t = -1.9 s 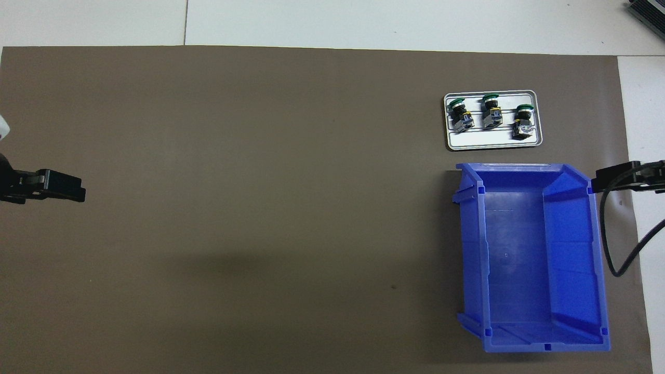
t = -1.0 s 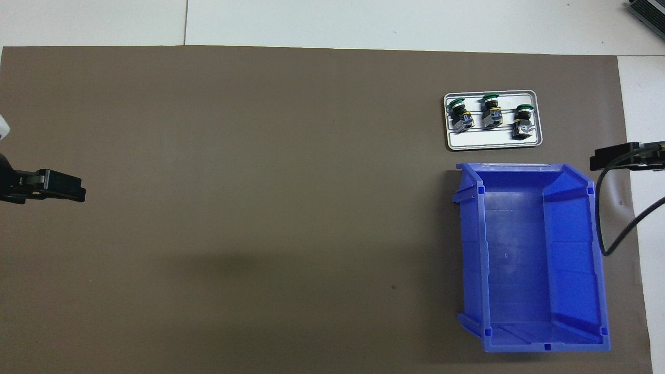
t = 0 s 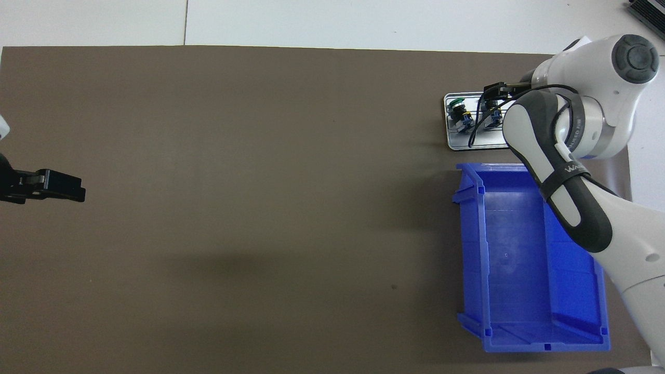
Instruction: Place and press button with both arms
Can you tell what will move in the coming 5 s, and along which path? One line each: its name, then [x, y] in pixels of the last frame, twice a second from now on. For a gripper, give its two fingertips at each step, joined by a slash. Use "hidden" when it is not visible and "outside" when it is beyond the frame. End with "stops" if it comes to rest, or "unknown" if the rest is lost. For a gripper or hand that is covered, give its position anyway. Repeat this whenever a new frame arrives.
green push button: [492, 111] [493, 107] [495, 102] [497, 98] hidden hidden hidden [303, 191] stops
robot's left gripper: [77, 194]/[20, 196] [77, 194]/[20, 196] [77, 194]/[20, 196] [77, 194]/[20, 196] [77, 194]/[20, 196] [77, 194]/[20, 196] [77, 194]/[20, 196] [82, 194]/[25, 196] [100, 194]/[43, 193] [163, 183]/[110, 173] [256, 175]/[218, 153]
robot's right gripper: [527, 99]/[490, 99] [511, 111]/[477, 115] [500, 117]/[485, 120] [506, 103]/[493, 101] [483, 99]/[472, 89] [382, 138]/[378, 123] [320, 188]/[319, 175] [302, 195]/[301, 182] [305, 205]/[301, 176] [368, 173]/[351, 133] [475, 151]/[445, 115]

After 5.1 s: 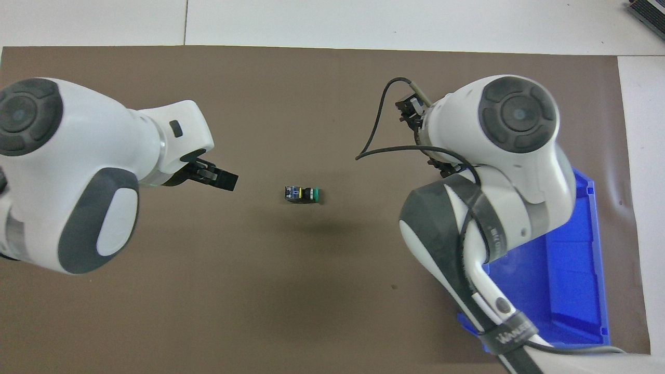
robot's left gripper: [267, 173]/[230, 149] [296, 192]/[274, 156] [308, 203]/[297, 168] [315, 210]/[307, 174] [324, 219]/[318, 183] [324, 220]/[317, 184] [323, 222]/[316, 188] [323, 223]/[316, 188] [323, 223]/[316, 189] [323, 222]/[317, 190] [322, 209]/[319, 193]
robot's right gripper: [494, 148]/[461, 114] [581, 143]/[535, 119] [651, 184]/[594, 168] outside/[628, 178] outside/[611, 175] [652, 187]/[591, 176] [648, 188]/[588, 177] [645, 186]/[586, 177] [639, 185]/[580, 177] stops

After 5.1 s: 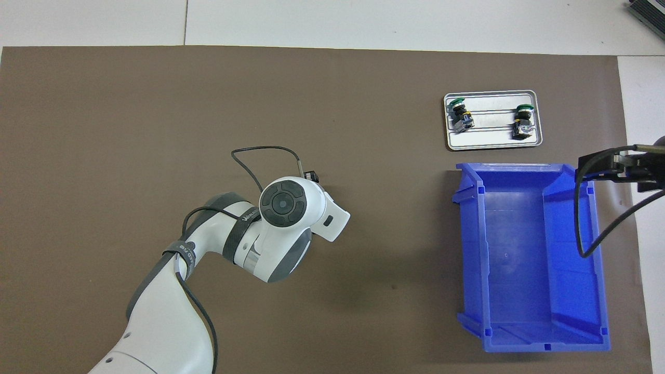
robot's left gripper: [322, 208]/[319, 193] [321, 207]/[319, 193] [319, 197]/[318, 189] [318, 199]/[316, 185] [317, 209]/[315, 189] [314, 209]/[313, 188] [305, 207]/[307, 187] [302, 206]/[307, 184] [297, 204]/[303, 182] [300, 206]/[305, 185] [301, 203]/[305, 189]

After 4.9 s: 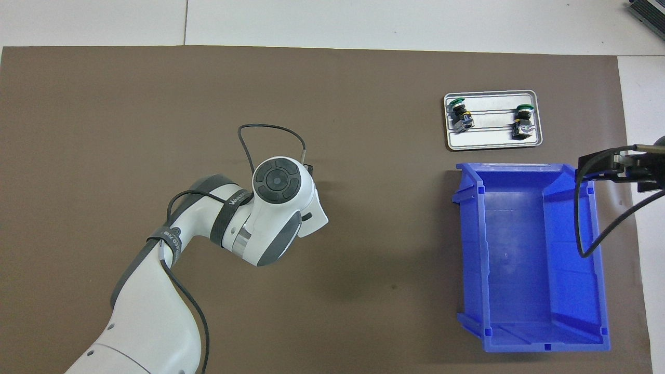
green push button: hidden hidden [298, 168] [297, 163] [292, 173] [292, 189] [290, 197] [289, 204] stops
robot's left gripper: [301, 203]/[305, 189] [302, 200]/[305, 187] [300, 178]/[299, 165] [299, 168]/[296, 156] [298, 178]/[295, 165] [297, 194]/[294, 182] [296, 201]/[293, 189] [295, 209]/[292, 197] [293, 210]/[289, 195] stops

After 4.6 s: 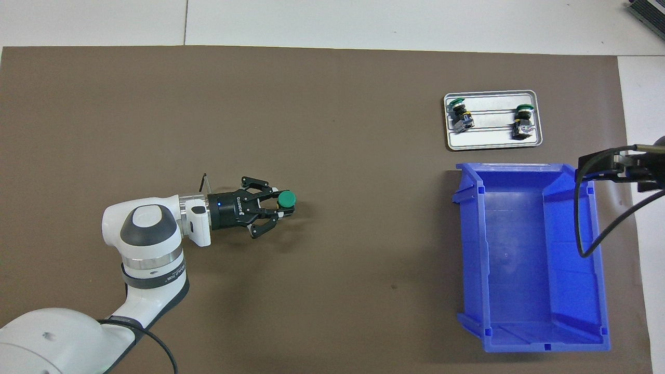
robot's left gripper: [291, 207]/[287, 191] [292, 210]/[287, 191] [292, 214]/[286, 191] [290, 192]/[280, 170] [303, 172]/[288, 151] [302, 174]/[286, 158] [306, 183]/[286, 173] [297, 205]/[265, 192] [284, 210]/[270, 207] [279, 206]/[279, 206] [288, 207]/[288, 207]

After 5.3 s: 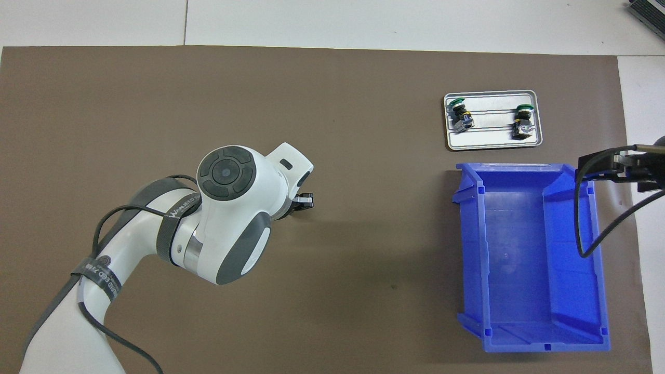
robot's left gripper: [290, 206]/[290, 206] [292, 209]/[292, 209] [292, 206]/[292, 206] [255, 179]/[254, 179] [152, 163]/[151, 163] [115, 162]/[87, 165] [115, 160]/[57, 163] [117, 161]/[57, 160] [98, 160]/[39, 161] [91, 159]/[31, 161] [91, 159]/[31, 162]
robot's right gripper: [639, 185]/[580, 177] [639, 185]/[580, 177] [639, 185]/[580, 177] [639, 185]/[580, 177] [639, 185]/[580, 177] [639, 185]/[580, 177] [642, 184]/[582, 177] [509, 185]/[454, 180] [355, 195]/[318, 175] [304, 205]/[272, 185] [308, 210]/[276, 191]

